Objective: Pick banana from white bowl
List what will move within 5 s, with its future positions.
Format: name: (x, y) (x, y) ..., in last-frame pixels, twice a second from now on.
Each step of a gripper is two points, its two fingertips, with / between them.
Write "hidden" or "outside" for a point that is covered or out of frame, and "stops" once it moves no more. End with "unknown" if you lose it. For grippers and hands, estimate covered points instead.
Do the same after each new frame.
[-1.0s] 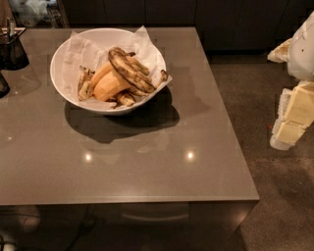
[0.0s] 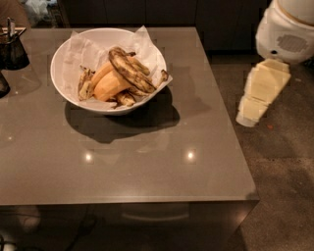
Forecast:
robot gripper: (245, 123)/(269, 50) (223, 120)/(254, 47) (202, 117)/(239, 43) (181, 113)/(224, 39) (161, 107)/(209, 33) (141, 95)/(196, 27) (122, 87)/(186, 25) (117, 83)/(183, 23) (100, 76)/(169, 20) (104, 75)/(161, 28) (109, 74)/(154, 37)

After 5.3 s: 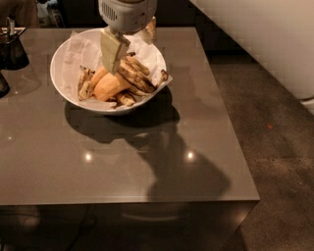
brown-spotted overripe banana: (130, 71) (130, 71) (130, 71) (130, 71) (131, 70) (131, 70) (133, 68) (133, 65) (130, 59) (123, 63) (116, 67)
robot gripper: (112, 73)/(149, 42) (112, 77)/(148, 48) (112, 78)/(144, 52) (112, 79)/(141, 55) (115, 80)/(138, 59) (119, 81)/(136, 63) (120, 81)/(134, 64) (121, 77)/(135, 60) (119, 72)/(133, 55) (113, 78)/(128, 60) (107, 84)/(122, 65)

